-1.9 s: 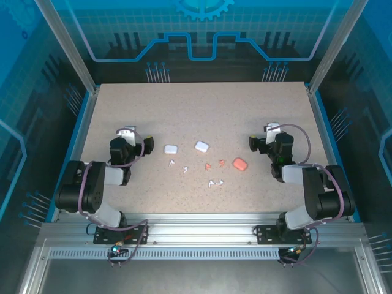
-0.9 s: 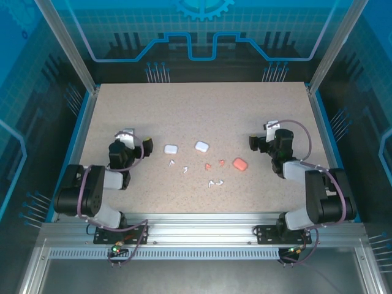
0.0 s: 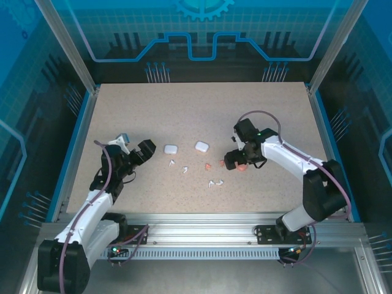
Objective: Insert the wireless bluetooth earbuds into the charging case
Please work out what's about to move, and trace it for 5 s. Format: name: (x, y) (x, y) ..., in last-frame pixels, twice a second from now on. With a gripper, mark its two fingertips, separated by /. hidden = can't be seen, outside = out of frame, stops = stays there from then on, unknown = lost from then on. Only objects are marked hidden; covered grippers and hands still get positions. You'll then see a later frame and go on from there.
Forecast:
pink charging case: (240, 164) (240, 164) (238, 165) (237, 165) hidden (227, 159) (222, 159) (220, 158) (218, 156) (215, 150) (211, 147)
robot's left gripper: (140, 152)/(153, 143) (140, 152)/(153, 143) (141, 154)/(153, 144) (141, 154)/(153, 144) (151, 153)/(163, 145) (186, 149)/(193, 145) (208, 156)/(214, 156) (215, 158)/(220, 158) (218, 161)/(221, 160) (218, 158)/(219, 158) (207, 151)/(209, 153)
robot's right gripper: (231, 165)/(251, 159) (228, 170)/(247, 163) (228, 172)/(243, 165) (230, 172)/(240, 167) (235, 169)/(243, 164) (230, 162)/(237, 155) (222, 166)/(227, 159) (220, 165)/(225, 157) (219, 164)/(225, 156) (217, 169)/(230, 149) (223, 157)/(236, 141)

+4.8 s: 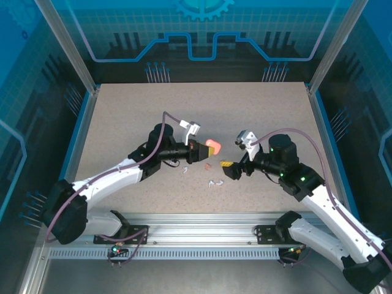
pink charging case: (213, 147) (208, 147) (203, 147) (202, 147) (202, 147) (201, 147) (200, 146) (199, 146) (196, 147) (192, 148) (190, 150)
robot's left gripper: (211, 149)/(213, 151) (203, 150)/(204, 153) (202, 149)/(203, 151) (202, 148)/(204, 151) (202, 148)/(204, 151) (202, 148)/(204, 151) (202, 147)/(203, 150) (202, 148)/(203, 151) (195, 151)/(197, 154) (192, 153)/(194, 156) (190, 153)/(192, 156)
robot's right gripper: (222, 162)/(236, 143) (218, 153)/(229, 138) (211, 150)/(221, 135) (208, 145)/(217, 131) (207, 143)/(215, 128) (205, 146)/(212, 132) (204, 143)/(212, 130) (206, 137)/(215, 125) (218, 134)/(229, 132) (219, 152)/(230, 152) (217, 160)/(227, 158)

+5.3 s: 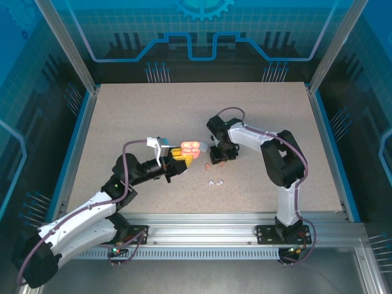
pink charging case: (190, 150) (190, 150) (190, 150) (190, 150) (194, 150) (199, 151) (202, 152) stops
pink earbud: (222, 163) (222, 163) (222, 163) hidden hidden hidden (206, 153) stops
robot's left gripper: (190, 153)/(192, 157) (190, 153)/(192, 157) (190, 153)/(192, 157) (190, 153)/(192, 157) (193, 154)/(195, 157) (200, 155)/(201, 158) (202, 156)/(203, 160) stops
robot's right gripper: (217, 163)/(226, 161) (218, 164)/(225, 162) (219, 164)/(223, 162) (222, 161)/(225, 160) (228, 149)/(232, 147) (225, 146)/(228, 143) (212, 150)/(214, 146) (210, 152)/(212, 147) (208, 153)/(210, 148) (207, 156)/(210, 150) (206, 158)/(213, 144)

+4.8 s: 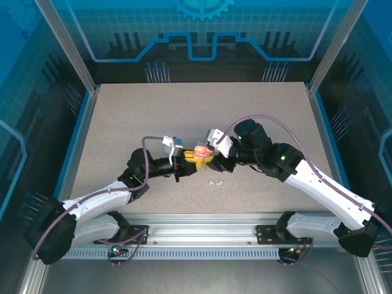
pink charging case: (203, 154) (202, 154) (194, 154) (188, 154) (188, 154) (188, 154) (188, 154) (187, 155) (188, 155) (192, 155) (196, 155)
pink earbud: (206, 154) (205, 154) (198, 154) (192, 154) (192, 154) (192, 154) (192, 155) (191, 155) (192, 155) (196, 155) (200, 155)
pink earbud: (208, 167) (208, 167) hidden hidden (208, 167) hidden hidden hidden hidden hidden (219, 141)
robot's left gripper: (202, 158)/(203, 161) (201, 157)/(202, 161) (192, 155)/(193, 159) (189, 156)/(190, 161) (188, 156)/(190, 161) (188, 157)/(190, 161) (188, 157)/(190, 162) (187, 157)/(189, 162) (187, 157)/(189, 162) (190, 157)/(192, 161) (197, 158)/(198, 161)
robot's right gripper: (206, 159)/(210, 149) (214, 147)/(226, 131) (221, 148)/(234, 142) (206, 166)/(216, 163) (201, 166)/(210, 162) (202, 168)/(210, 165) (203, 169)/(208, 167) (202, 169)/(206, 168) (205, 166)/(208, 164) (214, 152)/(217, 150) (224, 138)/(227, 134)

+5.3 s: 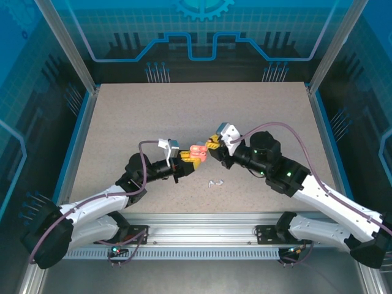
pink earbud: (206, 144) (193, 151) (193, 152) (193, 153) (193, 153) (193, 153) (193, 153) hidden hidden hidden hidden
robot's right gripper: (208, 143)/(211, 139) (195, 149)/(198, 145) (195, 150)/(197, 146) (194, 153)/(196, 148) (194, 155)/(201, 144) (210, 143)/(224, 128) (199, 156)/(207, 146) (199, 155)/(202, 147) (204, 156)/(210, 144) (204, 162)/(206, 152) (203, 160)/(203, 156)

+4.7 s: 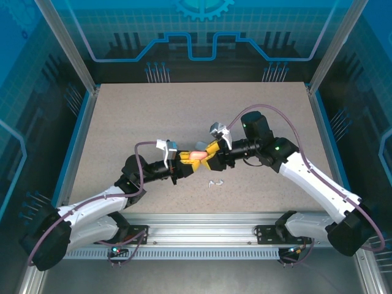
pink charging case: (198, 156) (198, 156) (212, 146) (224, 151) (229, 156) stops
robot's left gripper: (198, 158)/(200, 161) (199, 158)/(200, 162) (188, 151)/(194, 164) (174, 147)/(185, 162) (173, 148)/(186, 162) (170, 147)/(185, 161) (165, 147)/(181, 161) stops
robot's right gripper: (203, 162)/(204, 154) (203, 159)/(204, 156) (217, 148)/(219, 145) (233, 151)/(236, 152) (230, 157)/(234, 158) (232, 156)/(242, 157) (212, 145)/(228, 139) (196, 150)/(209, 137) (197, 154)/(206, 142) (199, 158)/(206, 148) (199, 157)/(207, 149)

